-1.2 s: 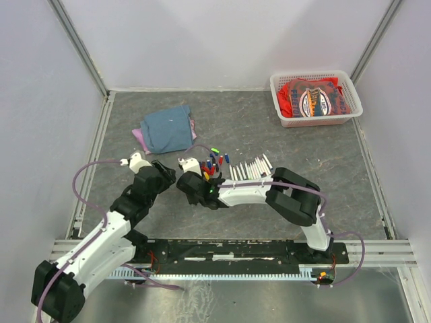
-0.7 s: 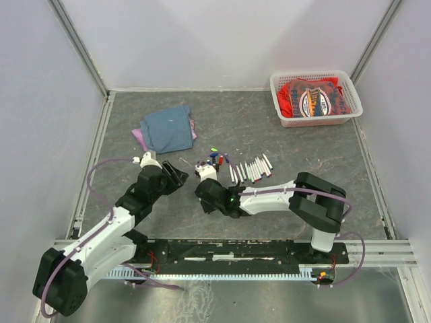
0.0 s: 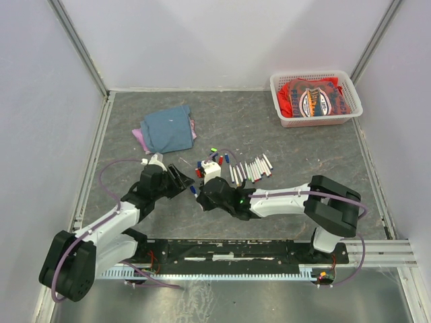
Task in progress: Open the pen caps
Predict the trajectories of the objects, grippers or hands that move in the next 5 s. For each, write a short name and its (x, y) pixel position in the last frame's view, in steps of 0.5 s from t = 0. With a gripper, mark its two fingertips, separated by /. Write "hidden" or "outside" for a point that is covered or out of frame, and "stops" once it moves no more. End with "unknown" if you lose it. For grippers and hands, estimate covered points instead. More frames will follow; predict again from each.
white pen body: (199, 202) (197, 203) (196, 203) (196, 202) (195, 202) (195, 201) (196, 199) (196, 196) (197, 192) (202, 195) (208, 199)
robot's left gripper: (185, 186)/(193, 181) (188, 187)/(195, 183) (191, 187)/(195, 184) (193, 186)/(195, 185) (193, 186)/(195, 185) (194, 185)/(195, 184) (194, 184)/(195, 183) (192, 180)/(193, 179) (193, 177)/(194, 176) (202, 174)/(203, 173) (203, 164)/(204, 164)

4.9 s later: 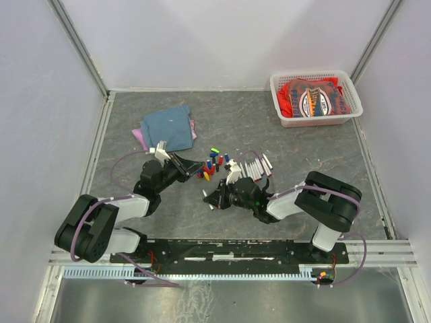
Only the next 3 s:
white pen body: (208, 199) hidden hidden (236, 176) stops
robot's right gripper: (205, 199)/(205, 199) (221, 185)/(221, 185) (239, 175)/(239, 175) (241, 172)/(241, 172) (239, 172)/(241, 172) (239, 172)/(242, 172) (237, 170)/(244, 168)

